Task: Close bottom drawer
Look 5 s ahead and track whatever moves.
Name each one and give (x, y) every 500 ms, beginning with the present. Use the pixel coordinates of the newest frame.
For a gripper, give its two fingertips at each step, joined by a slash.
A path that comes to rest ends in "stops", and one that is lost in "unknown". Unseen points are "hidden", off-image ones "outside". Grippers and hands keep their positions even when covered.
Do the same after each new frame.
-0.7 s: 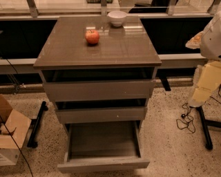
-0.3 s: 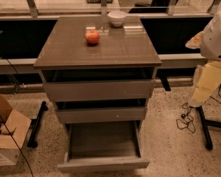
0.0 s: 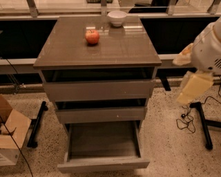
robot gripper with yellow fingers: (177, 102)/(173, 62) (148, 108)/(147, 96) (134, 115)/(133, 112) (126, 121)/(126, 118) (121, 124)/(120, 121) (124, 139)/(124, 137) (129, 150)/(129, 147) (127, 151)/(127, 149) (125, 156)/(124, 153) (125, 162)/(124, 159) (127, 169)/(126, 166)

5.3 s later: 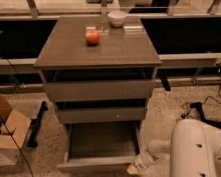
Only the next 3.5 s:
grey bottom drawer: (104, 147) (103, 145) (103, 143) (103, 140) (103, 138) (103, 134) (103, 130) (103, 127)
robot gripper with yellow fingers: (128, 172)/(127, 170) (126, 171)/(125, 168) (123, 166)/(122, 163) (121, 161)/(121, 159) (119, 158)/(119, 156) (117, 152)/(117, 149) (115, 147)/(115, 143) (114, 143)/(114, 139)

